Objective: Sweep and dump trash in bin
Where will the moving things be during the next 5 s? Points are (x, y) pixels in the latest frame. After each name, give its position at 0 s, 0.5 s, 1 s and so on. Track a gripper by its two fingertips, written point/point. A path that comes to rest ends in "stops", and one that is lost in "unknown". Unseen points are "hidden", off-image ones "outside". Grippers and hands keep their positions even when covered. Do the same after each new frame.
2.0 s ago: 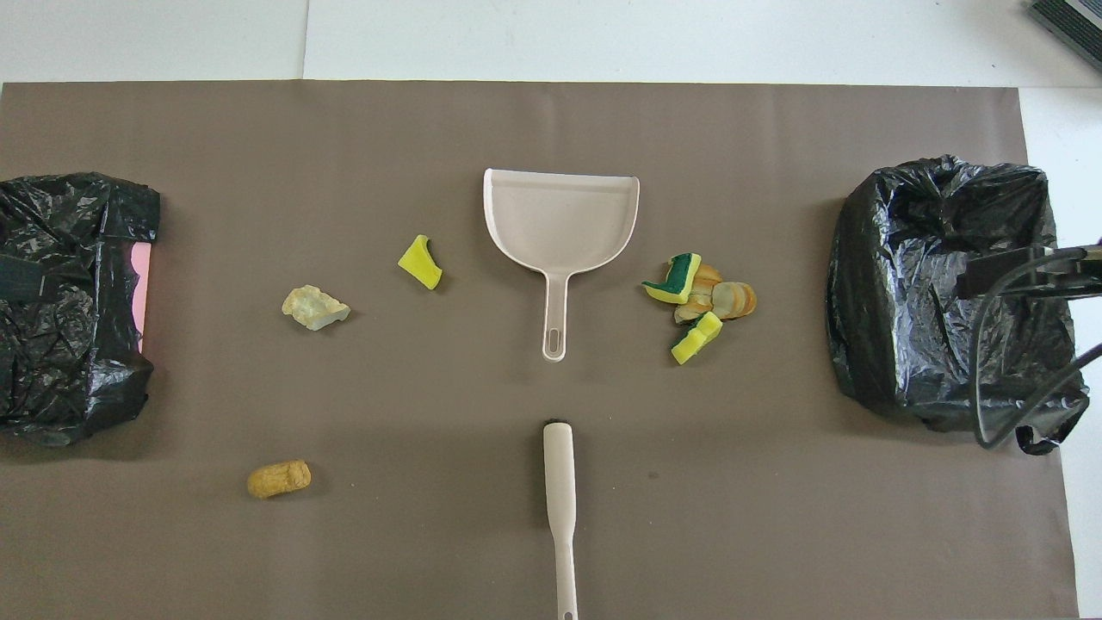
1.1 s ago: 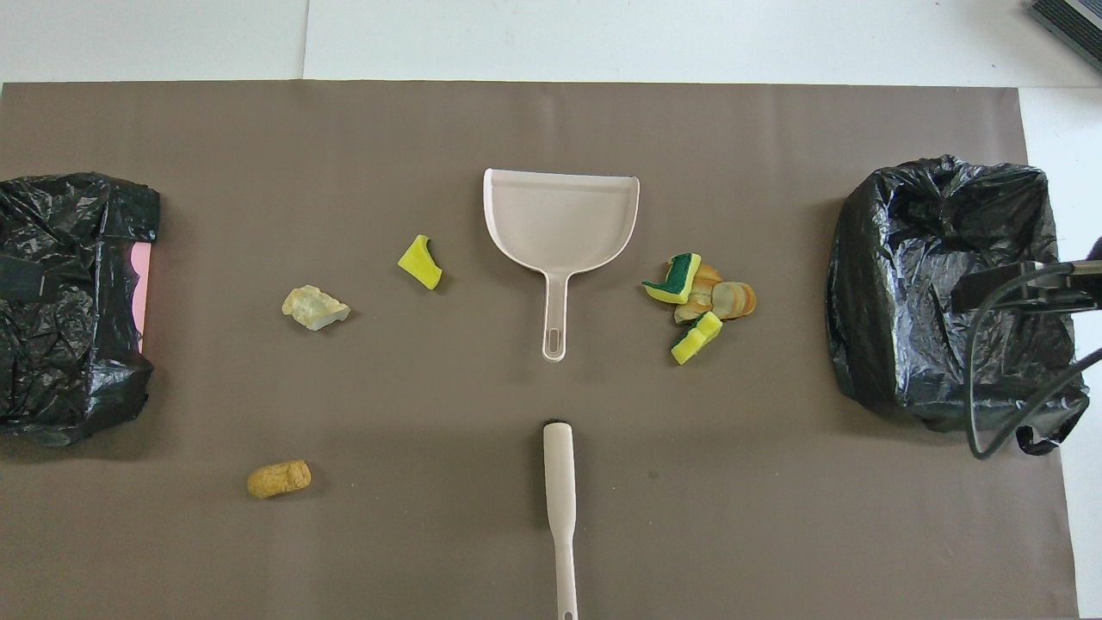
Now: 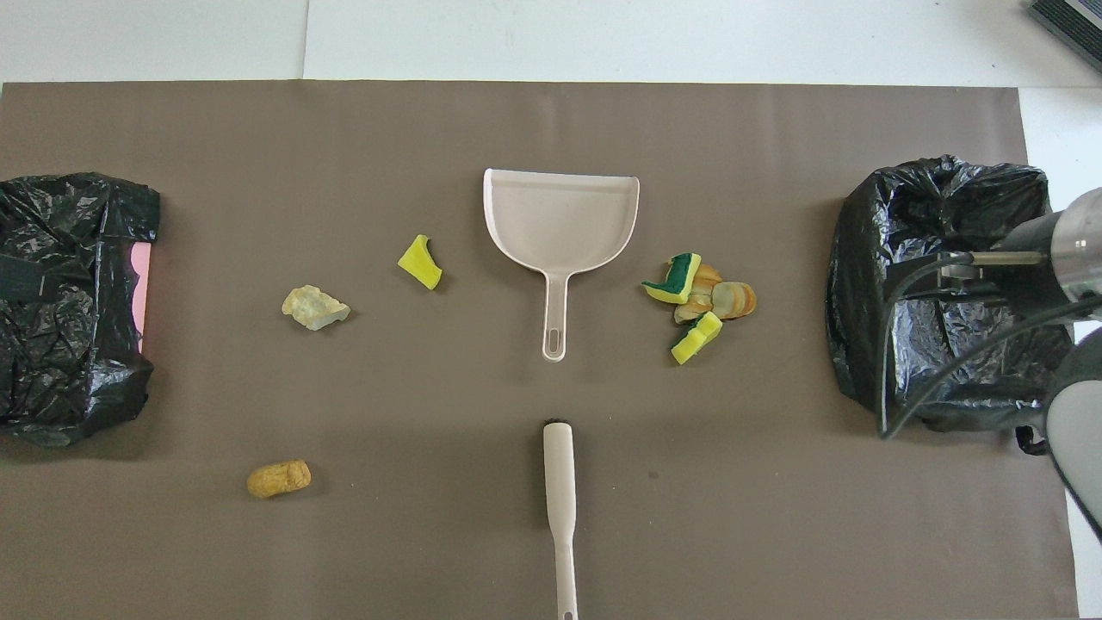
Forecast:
beige dustpan: (560, 234) (560, 234) (560, 234) (560, 234) (566, 226) (584, 204) (639, 215) (667, 245) (673, 265) stops
robot's left gripper: (45, 290)/outside (45, 290)/outside (46, 290)/outside (60, 293)/outside (81, 302)/outside (164, 357)/(64, 338) (368, 446)/(279, 430) (505, 517)/(427, 506) (583, 555)/(514, 550) (585, 570)/(524, 562) (572, 570)/(548, 567)
robot's right gripper: (987, 294)/(892, 290) (813, 284)/(729, 277) (639, 292)/(568, 286) (590, 311)/(526, 311) (578, 311)/(543, 311) (593, 281)/(571, 283) (702, 284)/(681, 296) (766, 283)/(754, 303) stops

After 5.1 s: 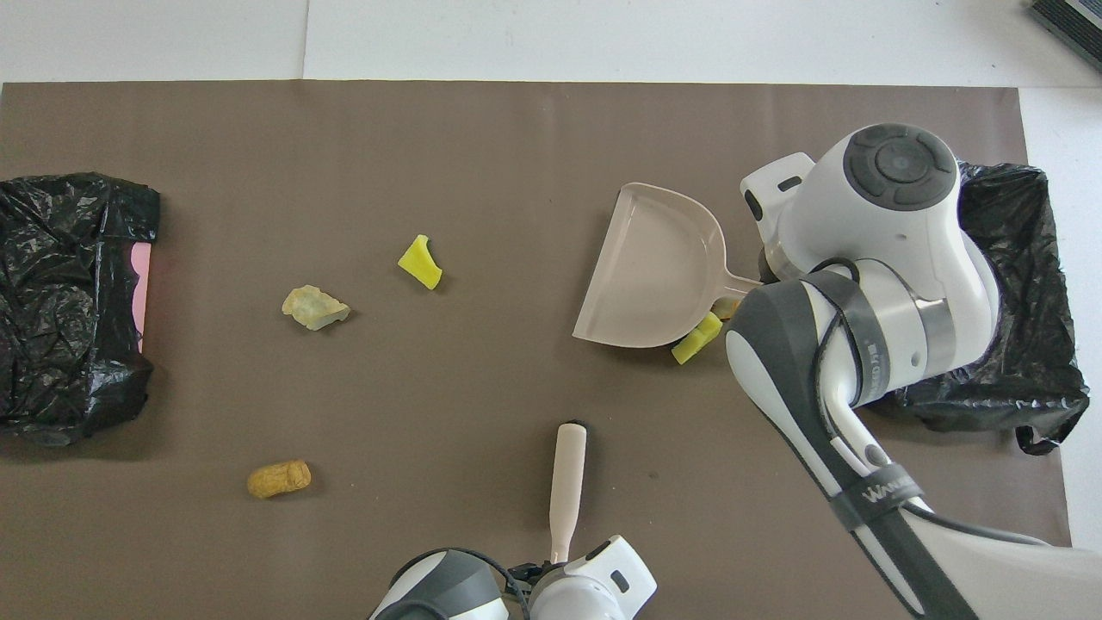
beige dustpan: (666, 270) (649, 279) (584, 300) (524, 312) (514, 315) stops
beige hand brush: (563, 524) (487, 520) (374, 525) (293, 543) (281, 550) (290, 489) (306, 424) (322, 379) (359, 379) (437, 382) (445, 359)
yellow sponge wedge with green backing: (420, 262) (420, 262) (420, 262) (420, 262) (420, 262) (420, 262) (420, 262) (420, 262) (420, 262) (435, 247) (437, 245)
pale lumpy food scrap: (315, 308) (315, 308) (315, 308) (315, 308) (315, 308) (315, 308) (315, 308) (316, 307) (366, 290) (420, 276) (427, 298)
golden brown nugget: (279, 479) (279, 479) (279, 479) (279, 479) hidden hidden hidden (340, 346) (384, 341) (504, 330) (522, 322)
robot's left gripper: (569, 570)/(551, 568) (502, 564)/(483, 564) (391, 571)/(370, 580) (322, 581)/(303, 596) (310, 567)/(294, 583) (343, 498)/(331, 515) (363, 409)/(354, 425) (370, 396)/(357, 410) (381, 403)/(365, 411) (455, 417)/(438, 418) (464, 406)/(445, 404)
robot's right gripper: (767, 283)/(760, 305) (749, 288)/(743, 310) (674, 303)/(670, 326) (601, 327)/(595, 348) stops

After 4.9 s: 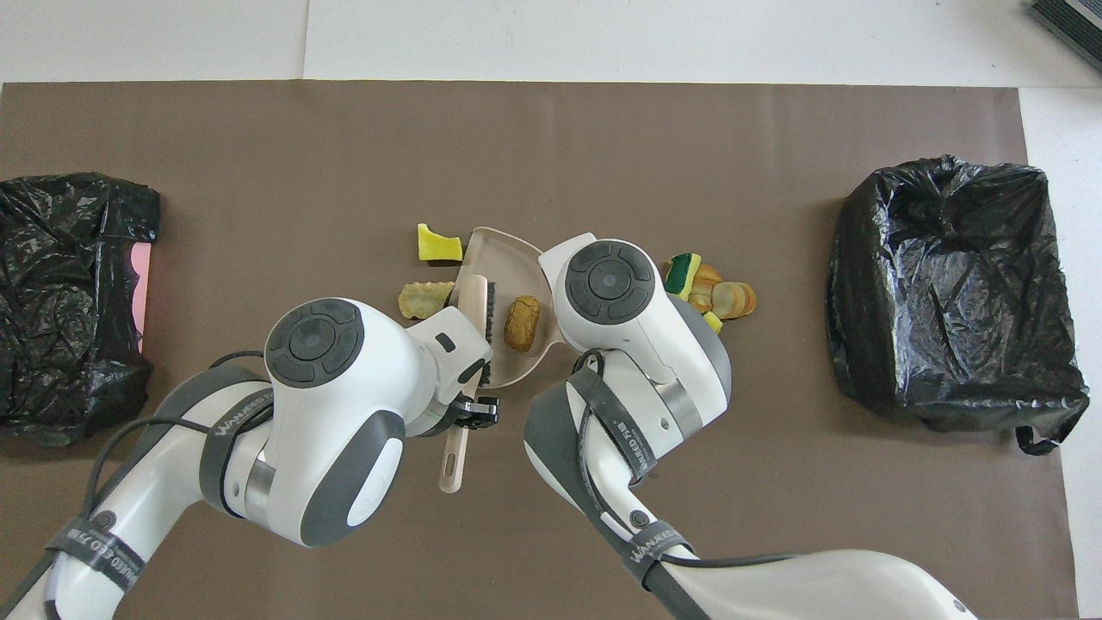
beige dustpan: (511, 315) (511, 315) (510, 315) (508, 315) (513, 313) (571, 287) (711, 251) (922, 260) (1015, 298) (1072, 327) (1097, 343)
beige hand brush: (465, 381) (397, 307) (368, 272) (401, 297) (434, 323) (416, 330) (464, 407) (520, 525) (534, 561) (539, 575) (539, 575)
yellow sponge wedge with green backing: (437, 245) (437, 245) (437, 245) (469, 255) (524, 272) (584, 245) (728, 210) (933, 216) (1008, 249) (1014, 286) (980, 314)
pale lumpy food scrap: (427, 300) (427, 293) (427, 289) (454, 301) (488, 312) (538, 282) (673, 246) (875, 254) (922, 300) (928, 336) (916, 348)
golden brown nugget: (522, 322) (523, 322) (523, 322) (523, 322) (529, 320) (587, 297) (728, 268) (938, 278) (983, 308) (979, 333) (957, 343)
robot's left gripper: (474, 418)/(456, 417) (406, 353)/(387, 350) (348, 294)/(331, 290) (397, 334)/(382, 328) (428, 361)/(412, 354) (399, 357)/(381, 353) (472, 435)/(454, 434) (535, 576)/(516, 577) outside outside (563, 579)/(497, 579)
robot's right gripper: (598, 330)/(591, 350) (598, 330)/(591, 350) (596, 332)/(589, 351) (596, 332)/(589, 352) (596, 332)/(589, 352) (642, 316)/(633, 336) (824, 289)/(813, 312) (1070, 298)/(1059, 321) outside outside outside

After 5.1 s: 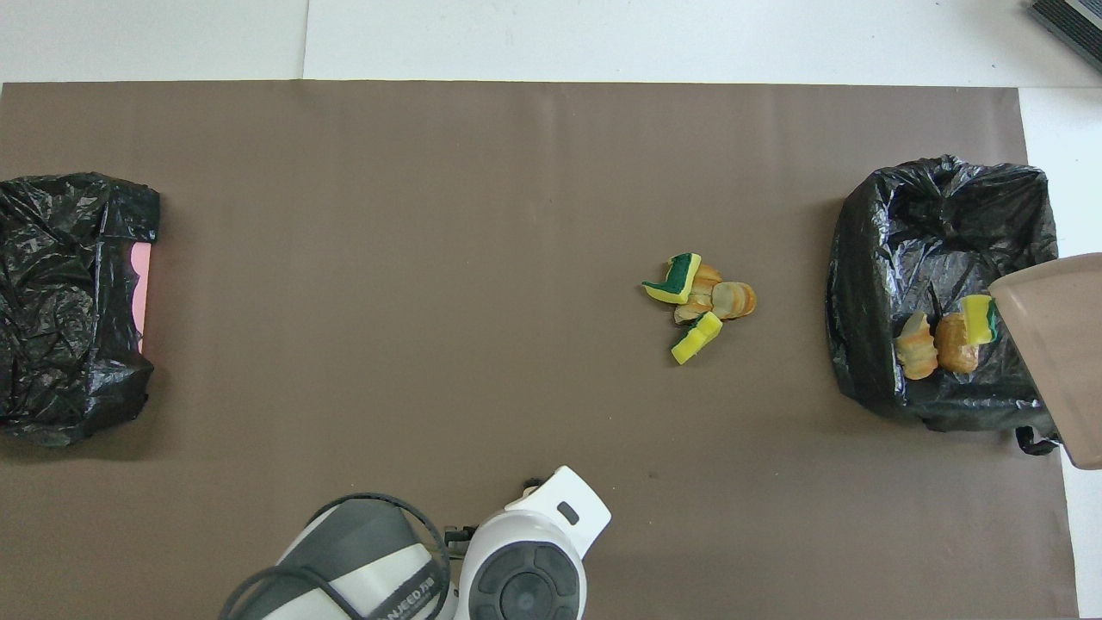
beige dustpan: (1100, 348) (1000, 363) (788, 318) (654, 279) (573, 264) (529, 249) stops
yellow sponge wedge with green backing: (980, 319) hidden hidden hidden (940, 324) stops
robot's left gripper: (552, 538)/(480, 537) (430, 395)/(346, 383) (245, 338)/(146, 317) (153, 315)/(48, 287) (77, 317)/outside (56, 331)/outside (49, 334)/outside (48, 323)/outside (73, 291)/outside (325, 260)/(238, 241) (526, 305)/(455, 297)
robot's right gripper: outside outside (928, 341)/(919, 370) (724, 369)/(700, 383) (573, 348)/(549, 346) (531, 331)/(509, 330) (531, 333)/(508, 332) (574, 358)/(503, 357) (571, 512)/(491, 515) (579, 616)/(507, 618) outside

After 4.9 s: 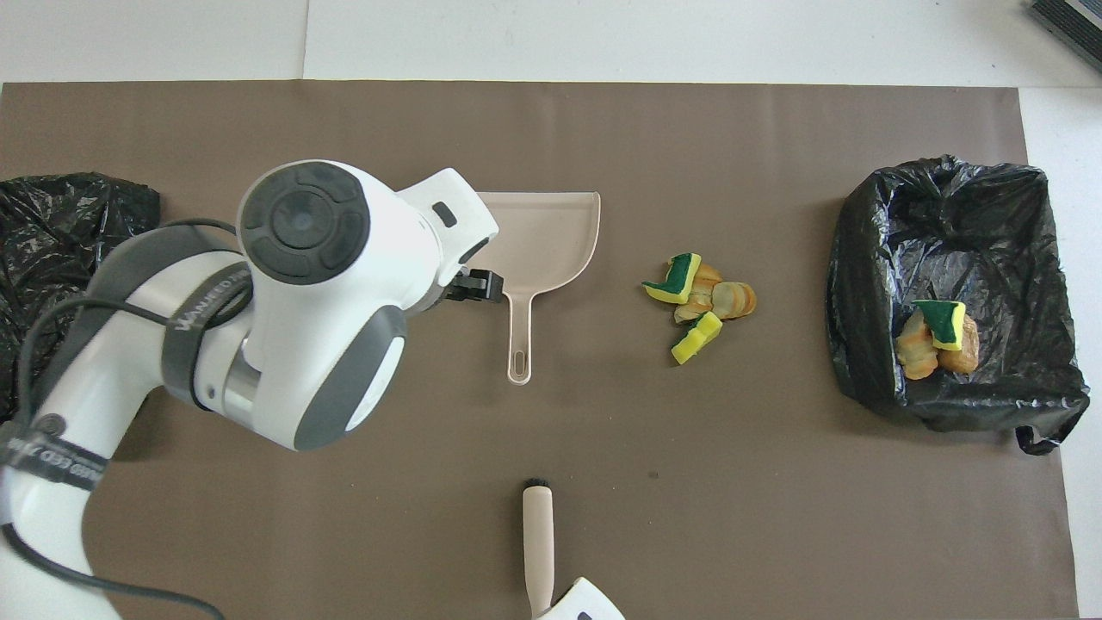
beige dustpan: (522, 253) (522, 253) (522, 253) (522, 253) (527, 252) (528, 251) (511, 256) (512, 284) (530, 316) (534, 328) (540, 338)
beige hand brush: (539, 575) (539, 575) (539, 575) (550, 562) (662, 488) (771, 405) (800, 342) (793, 328) (786, 339) (727, 356) (631, 369)
green and yellow sponge piece: (675, 279) (675, 279) (675, 279) (675, 279) (675, 279) (675, 279) (675, 279) (675, 279) (675, 279) (645, 279) (584, 267)
small yellow sponge piece: (696, 338) (696, 338) (696, 338) (696, 338) (696, 338) (696, 338) (696, 338) (696, 338) (696, 338) (663, 354) (596, 383)
ridged bread scrap: (699, 296) (699, 296) (699, 296) (699, 296) (699, 296) (699, 296) (699, 296) (699, 296) (699, 296) (651, 307) (582, 302)
rounded bread scrap: (733, 300) (733, 300) (733, 300) (733, 300) (733, 300) (733, 300) (733, 300) (733, 300) (733, 300) (684, 310) (594, 319)
robot's left gripper: (477, 288)/(402, 277) (556, 338)/(491, 330) (549, 341)/(485, 334) (538, 335)/(503, 331) (537, 336)/(504, 332) (531, 336)/(510, 333) (480, 328)/(459, 321) (444, 349)/(430, 331) (450, 359)/(441, 339) (449, 366)/(442, 345) (457, 378)/(451, 357)
robot's right gripper: outside outside outside outside (668, 579)/(648, 581) (796, 468)/(776, 472) (837, 382)/(818, 387) (813, 378)/(795, 382) (810, 389)/(792, 392) (744, 410)/(727, 413) (643, 428)/(626, 430)

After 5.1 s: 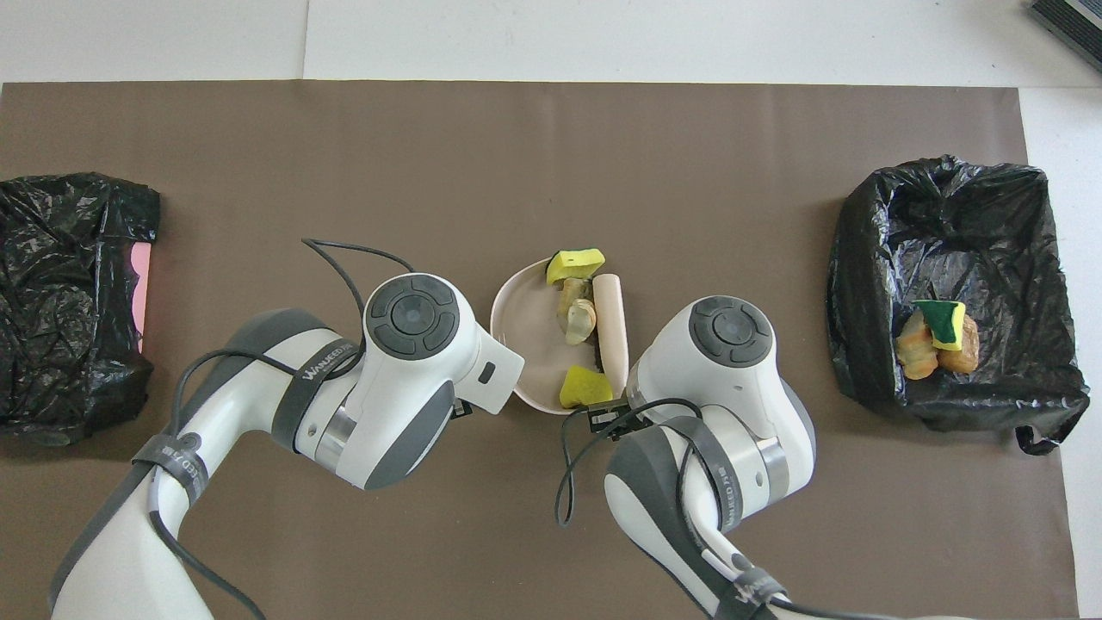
beige dustpan: (541, 339) (538, 339) (516, 331) (453, 300) (268, 265) (44, 256) hidden hidden hidden (35, 263) (210, 234)
beige hand brush: (616, 370) (592, 387) (619, 424) (573, 492) (573, 523) (570, 536) stops
green and yellow sponge piece: (575, 265) (534, 291) (521, 277) (457, 240) (276, 198) (29, 185) hidden hidden hidden hidden hidden
small yellow sponge piece: (585, 387) (553, 384) (551, 372) (482, 347) (303, 323) (70, 319) hidden (0, 370) hidden hidden hidden
ridged bread scrap: (572, 301) (541, 325) (524, 315) (458, 284) (277, 251) (32, 248) hidden (14, 310) (10, 305) hidden (5, 313)
rounded bread scrap: (580, 320) (509, 344) (489, 334) (418, 303) (229, 271) hidden hidden hidden (45, 385) (34, 400) (34, 400)
robot's left gripper: (457, 378)/(451, 357) (457, 377)/(451, 356) (433, 361)/(429, 340) (364, 326)/(361, 303) (185, 288)/(183, 262) outside outside outside outside outside (144, 314)/(123, 295)
robot's right gripper: (631, 430)/(614, 432) (617, 452)/(599, 456) (638, 499)/(618, 501) (586, 576)/(566, 577) (590, 601)/(571, 601) (587, 606)/(568, 607) (597, 564)/(531, 570) (643, 426)/(571, 418) (748, 342)/(673, 322) (889, 300)/(797, 277) (1058, 301)/(949, 277)

